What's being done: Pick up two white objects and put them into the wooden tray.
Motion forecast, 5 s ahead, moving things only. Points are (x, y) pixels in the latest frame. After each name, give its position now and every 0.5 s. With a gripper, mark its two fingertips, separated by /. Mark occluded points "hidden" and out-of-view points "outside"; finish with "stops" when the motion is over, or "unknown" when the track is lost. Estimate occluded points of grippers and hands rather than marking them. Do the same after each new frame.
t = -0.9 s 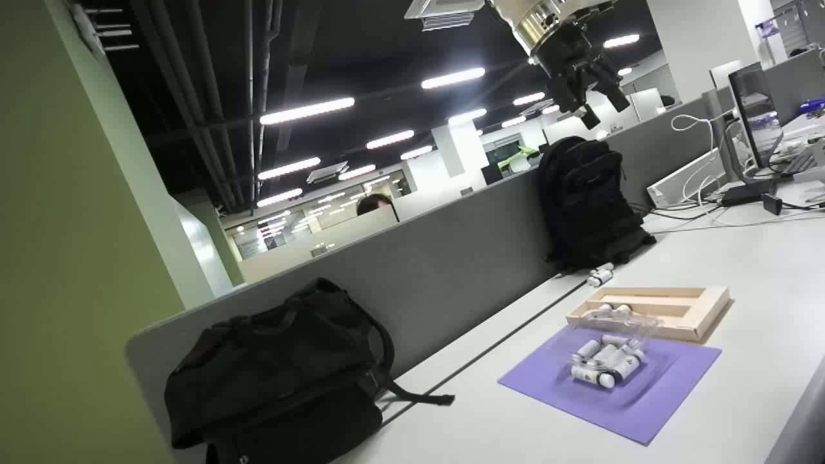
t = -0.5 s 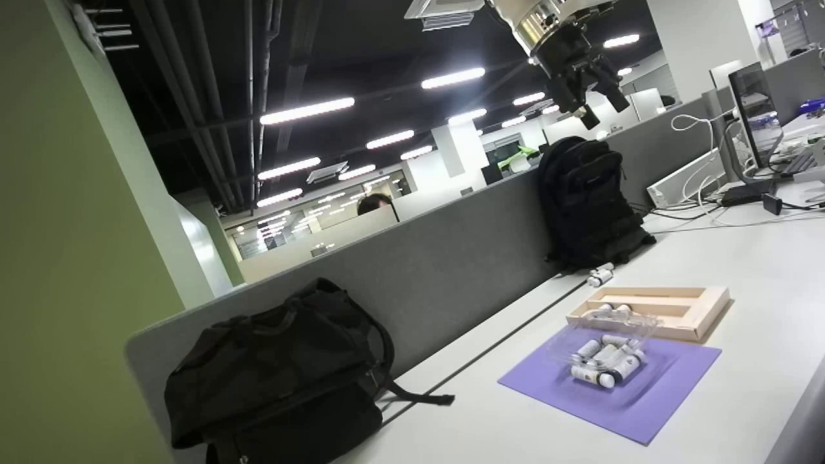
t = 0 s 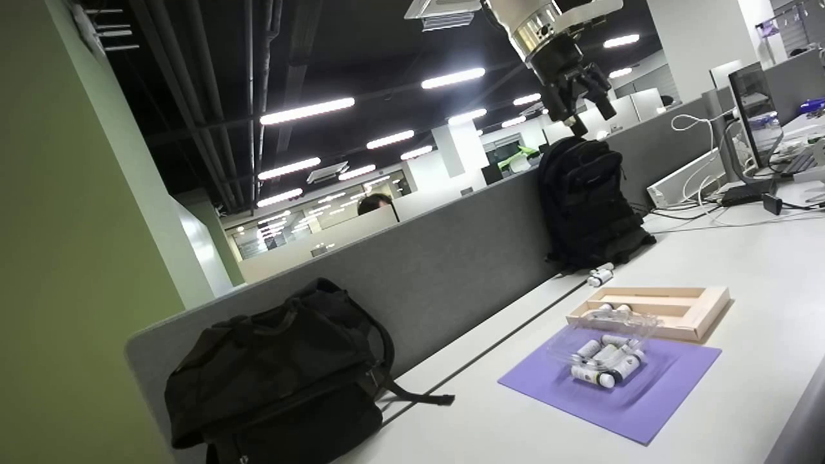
gripper: (607, 119)/(582, 135) (564, 164)/(546, 185) (568, 163)/(560, 187) (568, 161)/(562, 185) (595, 156)/(579, 180) (643, 145)/(618, 167) (639, 147)/(614, 169) (618, 165)/(587, 179) (591, 184)/(561, 190) (587, 190)/(559, 193) (591, 199)/(563, 202)

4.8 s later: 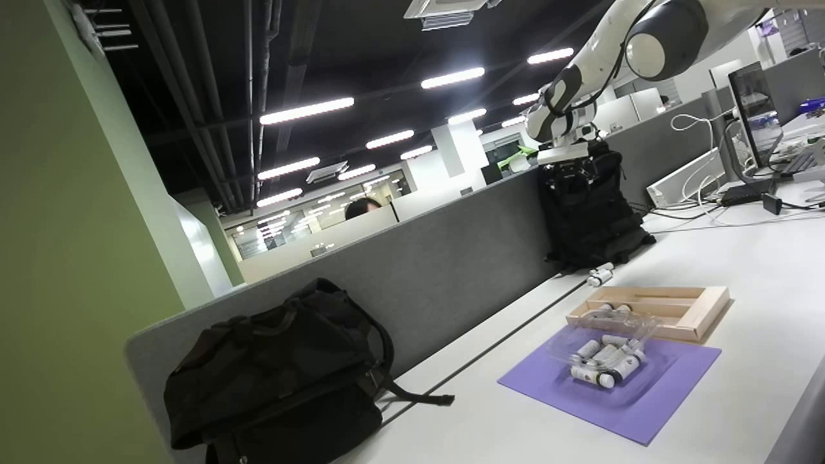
gripper: (587, 190)/(559, 194) (601, 221)/(573, 223) (612, 248)/(584, 250) (613, 263)/(585, 265) (615, 274)/(586, 276) (616, 277)/(594, 279) (619, 273)/(602, 275) (614, 258)/(597, 263) (620, 256)/(603, 265) (624, 268)/(607, 280) (631, 278)/(614, 291)

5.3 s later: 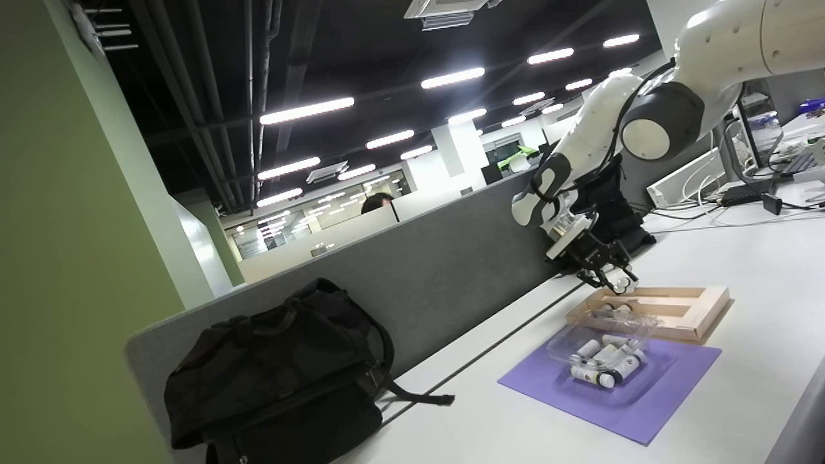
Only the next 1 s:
small white bottle: (619, 284) (659, 296) (659, 296)
small white bottle: (625, 281) (646, 296) (646, 296)

